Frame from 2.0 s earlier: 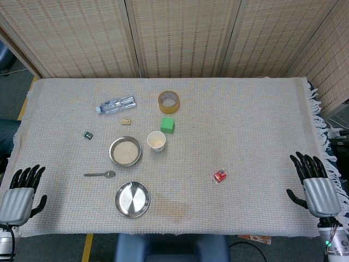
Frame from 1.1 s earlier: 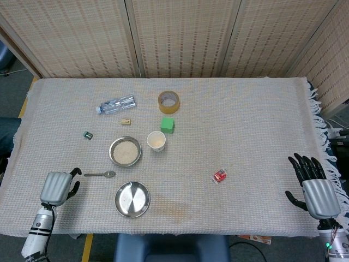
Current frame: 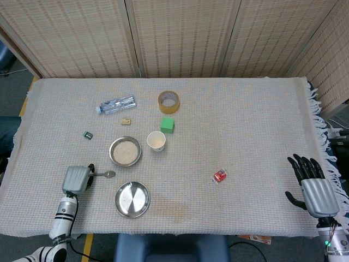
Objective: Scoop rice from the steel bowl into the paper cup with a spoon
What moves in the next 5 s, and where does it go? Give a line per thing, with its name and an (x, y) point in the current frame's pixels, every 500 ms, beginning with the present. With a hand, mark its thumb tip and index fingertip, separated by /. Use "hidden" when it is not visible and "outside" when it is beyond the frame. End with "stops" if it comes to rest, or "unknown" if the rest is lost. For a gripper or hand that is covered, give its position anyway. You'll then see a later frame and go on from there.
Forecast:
metal spoon: (100, 174) (100, 174) (100, 175) (99, 175) (94, 167) (95, 153) (106, 145) (109, 146) (112, 148) stops
left robot hand: (92, 177)/(93, 171) (93, 177)/(95, 171) (93, 177)/(94, 172) (91, 176)/(92, 171) (85, 168)/(86, 163) (88, 153)/(90, 147) (100, 143)/(102, 138) (106, 145)/(109, 140) (109, 147)/(113, 143) (111, 149)/(115, 145) (106, 149)/(108, 143)

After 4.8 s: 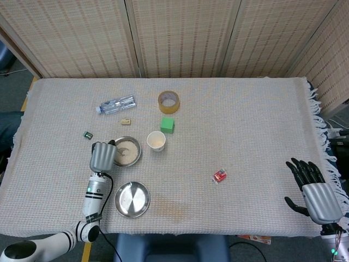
metal spoon: (114, 149) (109, 148) (114, 145) (121, 141) (137, 138) (143, 137) (146, 136) (149, 135) (147, 133) (140, 139) (135, 173)
left robot hand: (110, 149)/(113, 144) (99, 148)/(101, 141) (104, 145)/(106, 139) (113, 142)/(114, 136) (129, 139)/(130, 132) (136, 138)/(139, 131) (142, 136)/(146, 130) (147, 135)/(151, 130) (145, 134)/(150, 130) (135, 139)/(138, 134) (126, 172)/(128, 165)
right robot hand: (286, 198)/(286, 162) (285, 198)/(286, 162) (285, 198)/(286, 162) (286, 197)/(287, 162) (288, 196)/(290, 160) (290, 196)/(292, 160) (291, 196)/(294, 160) (293, 196)/(296, 159) (293, 197)/(296, 160) (292, 197)/(295, 161) (290, 199)/(292, 163)

